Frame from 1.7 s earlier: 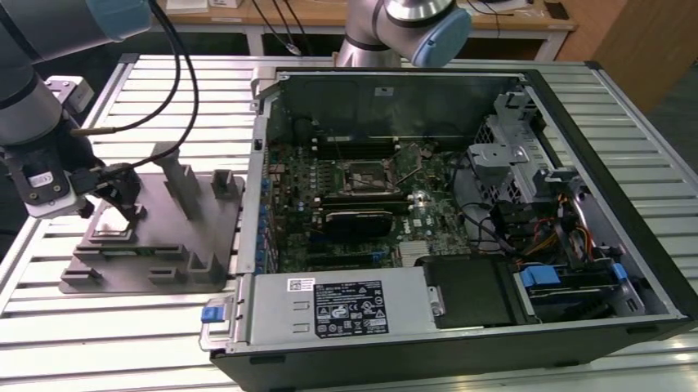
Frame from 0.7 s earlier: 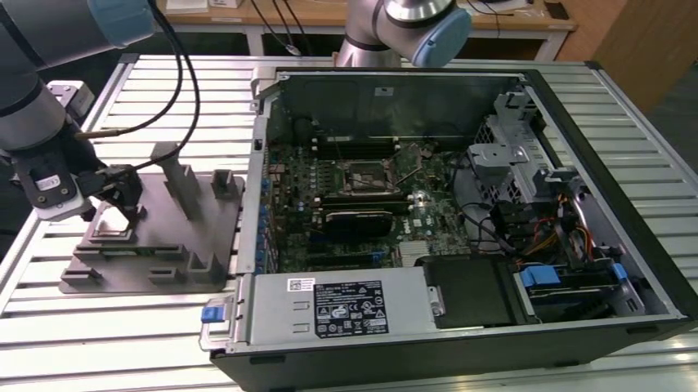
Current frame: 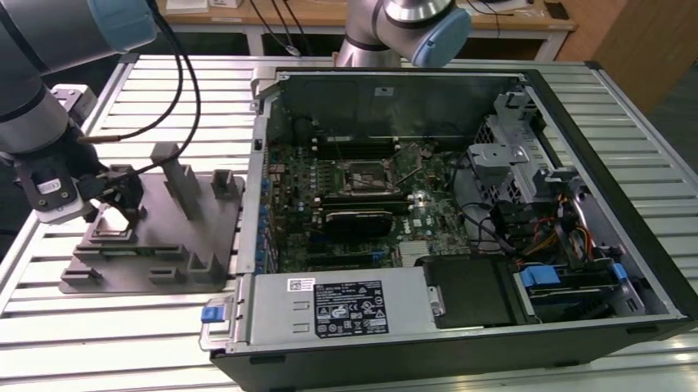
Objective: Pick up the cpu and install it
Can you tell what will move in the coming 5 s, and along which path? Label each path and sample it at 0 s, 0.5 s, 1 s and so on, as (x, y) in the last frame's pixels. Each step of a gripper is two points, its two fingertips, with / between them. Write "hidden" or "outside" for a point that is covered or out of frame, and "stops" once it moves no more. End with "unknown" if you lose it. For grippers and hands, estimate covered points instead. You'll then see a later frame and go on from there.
silver square CPU: (113, 222) (113, 222) (113, 222) (113, 222) (113, 222) (113, 222) (113, 222) (113, 222) (112, 220) (108, 216) (103, 210)

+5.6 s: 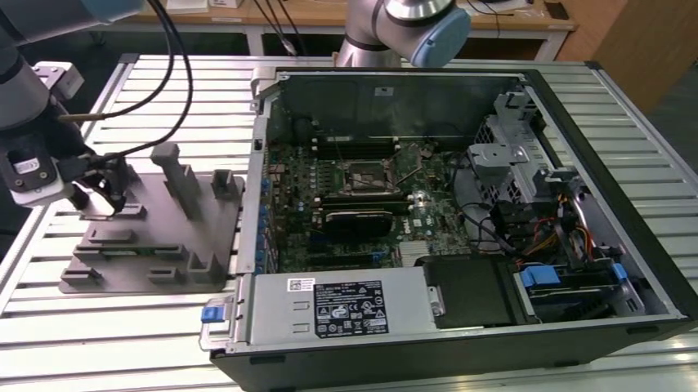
silver square CPU: (98, 204) (94, 200) (90, 195) (85, 189) (80, 184) (76, 179) (71, 174) (67, 169) (62, 163) (58, 159) (53, 154)
gripper: (124, 210)/(92, 209) (120, 205)/(89, 204) (117, 201)/(85, 199) (113, 196)/(80, 195) (109, 190)/(76, 189) (105, 185)/(71, 183) (101, 179)/(67, 178) (98, 175)/(63, 173) (95, 170)/(59, 169) (91, 166)/(55, 164) (88, 161)/(51, 159)

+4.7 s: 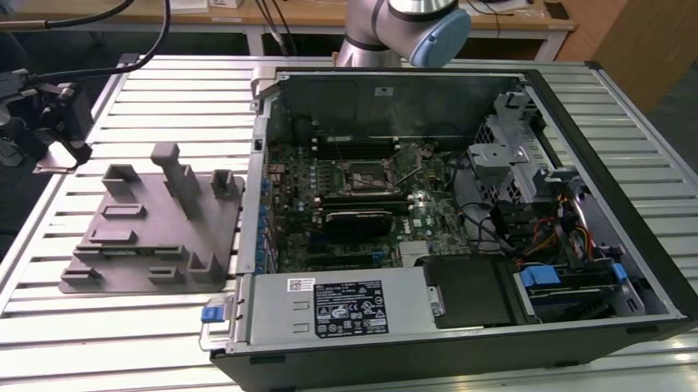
silver square CPU: (56, 157) (52, 152) (47, 147) (42, 142) (38, 136) (33, 131) (32, 129) (30, 126) (30, 124) (37, 124) (47, 124)
gripper: (90, 164)/(53, 162) (86, 159)/(49, 157) (83, 154)/(45, 153) (79, 149)/(41, 148) (76, 144)/(37, 143) (72, 139)/(33, 138) (68, 134)/(28, 133) (67, 133)/(27, 131) (68, 133)/(28, 131) (75, 133)/(35, 131) (84, 133)/(44, 131)

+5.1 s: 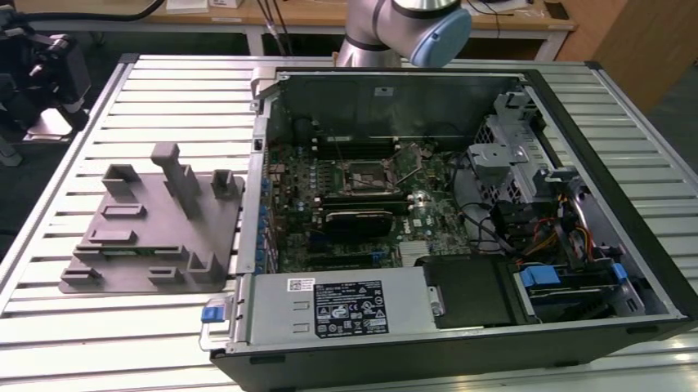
silver square CPU: (49, 124) (60, 123) (71, 123) (82, 123) (94, 123) (105, 123) (115, 123) (125, 123) (136, 123) (145, 123) (155, 123)
gripper: (86, 133)/(46, 131) (97, 132)/(57, 131) (107, 132)/(67, 131) (117, 132)/(78, 131) (127, 132)/(88, 131) (138, 132)/(98, 131) (147, 132)/(108, 131) (157, 132)/(118, 130) (166, 132)/(127, 130) (175, 132)/(136, 130) (184, 132)/(145, 130)

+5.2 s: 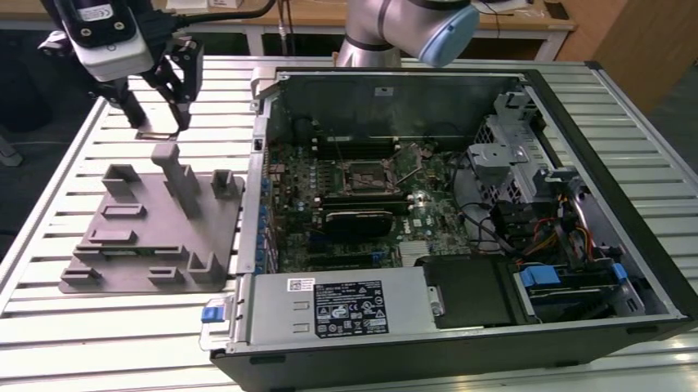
silver square CPU: (159, 123) (169, 122) (179, 122) (189, 122) (199, 122) (209, 122) (220, 122) (233, 122) (246, 122) (258, 122) (270, 121)
gripper: (188, 132)/(149, 130) (197, 132)/(158, 130) (206, 132)/(167, 130) (214, 131)/(176, 130) (223, 131)/(184, 130) (233, 131)/(195, 130) (244, 131)/(206, 130) (259, 131)/(221, 130) (270, 131)/(232, 129) (281, 131)/(244, 129) (293, 131)/(255, 129)

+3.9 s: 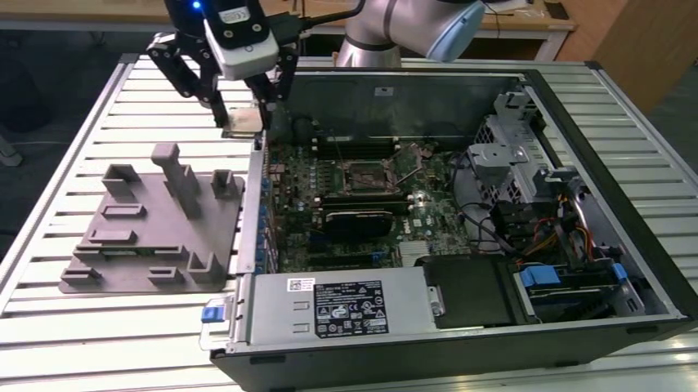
silver square CPU: (243, 122) (255, 122) (267, 121) (279, 121) (291, 121) (305, 121) (319, 121) (334, 121) (349, 121) (365, 121) (381, 121)
gripper: (268, 131)/(230, 129) (279, 131)/(242, 129) (290, 131)/(253, 129) (302, 131)/(265, 129) (314, 131)/(277, 129) (327, 130)/(290, 129) (340, 130)/(303, 129) (354, 130)/(317, 129) (367, 130)/(331, 129) (382, 130)/(346, 128) (398, 130)/(362, 128)

